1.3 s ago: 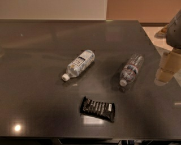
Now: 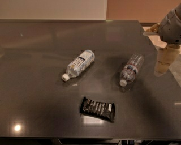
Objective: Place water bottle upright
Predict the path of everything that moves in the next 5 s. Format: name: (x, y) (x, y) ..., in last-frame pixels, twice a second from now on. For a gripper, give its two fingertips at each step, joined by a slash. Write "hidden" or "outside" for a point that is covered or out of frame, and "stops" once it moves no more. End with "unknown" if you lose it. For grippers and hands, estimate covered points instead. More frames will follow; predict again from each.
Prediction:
clear water bottle with red-edged label: (132, 70) (132, 70) (132, 70) (132, 70) (132, 70) (131, 70) (130, 69) (130, 64) (129, 61) (128, 58) (127, 57)
robot gripper: (143, 34)/(157, 76) (133, 40)/(154, 77) (122, 46)/(151, 78) (114, 52)/(149, 80) (112, 60)/(147, 81) (116, 68)/(140, 81) (119, 71)/(134, 79) (120, 64)/(133, 74) (119, 58)/(130, 69) (118, 53)/(124, 65) (118, 49)/(121, 62)

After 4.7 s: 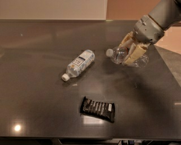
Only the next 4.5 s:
clear water bottle with red-edged label: (128, 57) (127, 57) (127, 56) (126, 54) (126, 53) (125, 54) (124, 55) (124, 56) (124, 58) (124, 59)
robot gripper: (117, 51)/(123, 64) (118, 48)/(120, 62) (121, 46)/(120, 59) (122, 45)/(120, 57) (123, 44)/(120, 56) (124, 46)/(120, 56) (124, 47)/(120, 57) (124, 48)/(120, 58) (124, 50)/(120, 59) (124, 50)/(119, 60)

